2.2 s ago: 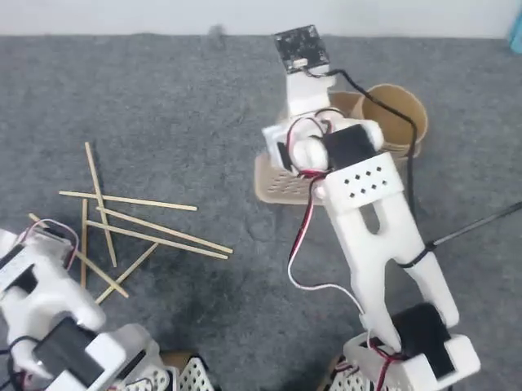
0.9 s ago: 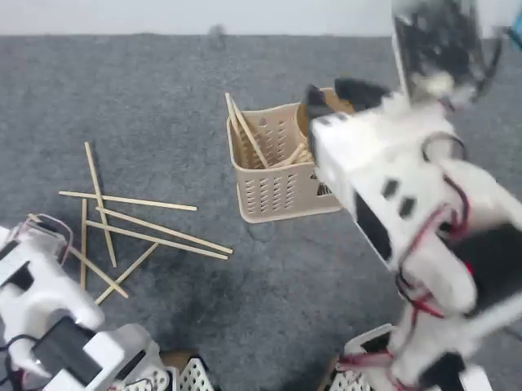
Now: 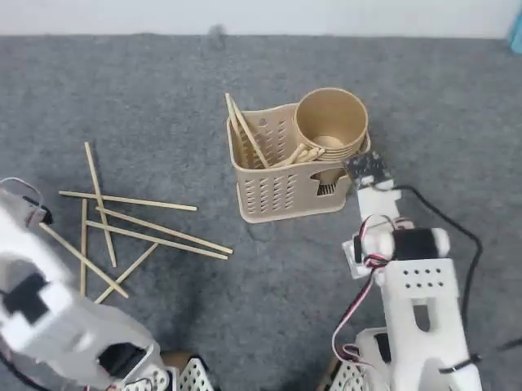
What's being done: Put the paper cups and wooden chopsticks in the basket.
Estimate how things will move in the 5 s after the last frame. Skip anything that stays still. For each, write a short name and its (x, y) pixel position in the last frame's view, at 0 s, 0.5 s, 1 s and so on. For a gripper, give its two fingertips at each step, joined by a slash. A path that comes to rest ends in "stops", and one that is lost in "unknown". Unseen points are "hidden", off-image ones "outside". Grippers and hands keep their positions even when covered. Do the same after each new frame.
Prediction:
wooden chopstick: (79, 256) (79, 256) (83, 243) (86, 230) (90, 217) hidden hidden (253, 143) (256, 145) (269, 170) (269, 170)
left gripper: (28, 231)/(51, 218) (26, 222)/(47, 204) (30, 196)/(46, 184) (34, 171)/(45, 163) (38, 145)/(44, 142) (115, 24)/(126, 24) (161, 27)/(180, 29) (199, 61)/(229, 65) (135, 85)/(167, 82) (24, 140)/(54, 127) (49, 160)/(73, 148)
right gripper: (360, 228)/(382, 226) (357, 241)/(378, 239) (358, 241)/(379, 239) (359, 241)/(380, 239) (360, 241)/(381, 239) (389, 233)/(409, 235) stops

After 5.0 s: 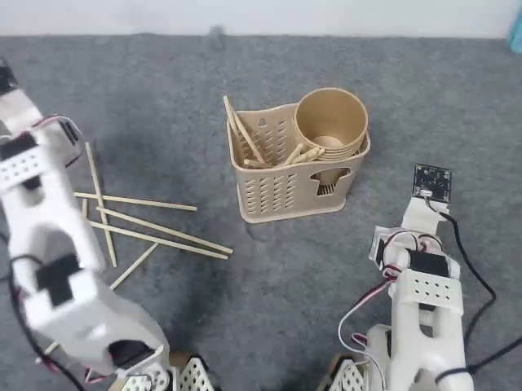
wooden chopstick: (101, 204) (101, 204) (101, 204) (101, 204) (101, 204) (101, 204) (100, 204) (101, 191) (77, 173) (29, 184) (85, 151)
wooden chopstick: (157, 239) (157, 239) (157, 239) (157, 239) (157, 239) (157, 239) (157, 239) (157, 236) (159, 237) (151, 288) (151, 288)
left gripper: (49, 160)/(73, 148) (68, 162)/(92, 153) (75, 161)/(98, 152) (77, 155)/(99, 147) (79, 150)/(104, 141) (82, 153)/(104, 147) (86, 156)/(93, 154) (82, 140)/(89, 138) (49, 116)/(57, 112) (0, 137)/(0, 134) (54, 109)/(62, 105)

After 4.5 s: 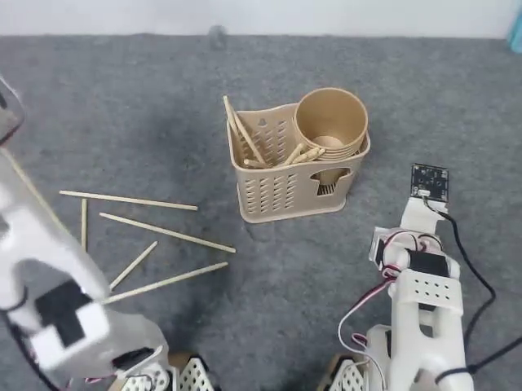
wooden chopstick: (29, 184) (85, 151) (142, 118) (200, 78) (251, 101) (270, 168) stops
wooden chopstick: (83, 270) (83, 270) (83, 270) (83, 270) (83, 270) (83, 270) (83, 270) (83, 270) (83, 270) (82, 267) (102, 251)
wooden chopstick: (151, 288) (151, 288) (151, 288) (151, 288) (151, 288) (151, 288) (151, 288) (151, 288) (151, 288) (149, 286) (153, 301)
wooden chopstick: (98, 301) (98, 301) (98, 301) (98, 301) (98, 301) (98, 301) (98, 301) (98, 301) (98, 301) (95, 297) (121, 313)
left gripper: (0, 137)/(0, 134) (54, 109)/(62, 105) (108, 81)/(123, 76) (162, 31)/(179, 25) (220, 42)/(239, 41) (184, 78)/(225, 78) (38, 155)/(71, 138) (62, 210)/(90, 200) (67, 215)/(93, 207) (81, 205)/(88, 203) (65, 207)/(72, 204)

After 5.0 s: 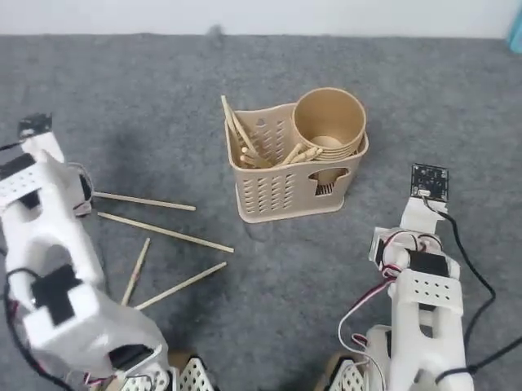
wooden chopstick: (102, 251) (87, 195) (115, 147) (172, 104) (223, 110) (256, 136) (261, 134) stops
left gripper: (65, 207)/(72, 204) (49, 153)/(55, 150) (67, 111)/(75, 109) (109, 77)/(119, 76) (173, 67)/(183, 66) (235, 94)/(247, 94) (235, 100)/(273, 103) (104, 128)/(144, 111) (35, 162)/(67, 145) (51, 187)/(79, 169) (56, 189)/(78, 174)

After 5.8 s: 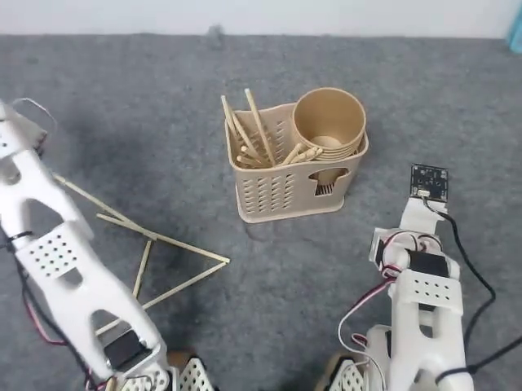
wooden chopstick: (104, 206) (104, 200) (104, 194) (135, 119) (168, 57) (220, 93) (267, 134) (271, 143) (290, 160) stops
left gripper: (49, 171)/(55, 168) (50, 149)/(56, 146) (51, 127)/(58, 123) (83, 49)/(92, 47) (102, 6)/(113, 6) (169, 32)/(179, 31) (241, 86)/(249, 85) (249, 99)/(271, 103) (175, 93)/(207, 90) (57, 163)/(75, 158) (69, 181)/(86, 173)

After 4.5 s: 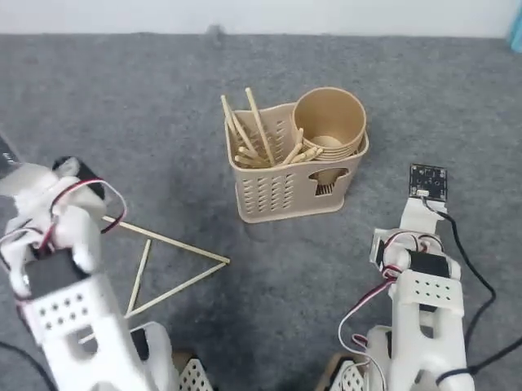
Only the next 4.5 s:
wooden chopstick: (163, 238) (163, 238) (163, 238) (163, 238) (163, 238) (156, 255) (141, 221) (114, 101) (203, 262) (240, 326)
wooden chopstick: (129, 314) (129, 314) (129, 314) (129, 314) (129, 314) (119, 337) (112, 352) stops
left gripper: (57, 163)/(75, 158) (69, 181)/(86, 173) (81, 199)/(98, 188) (93, 217)/(109, 204) (96, 218)/(107, 208) (103, 220)/(110, 214) (92, 172)/(99, 168) (77, 102)/(85, 100) (123, 34)/(131, 33) (89, 87)/(98, 85)

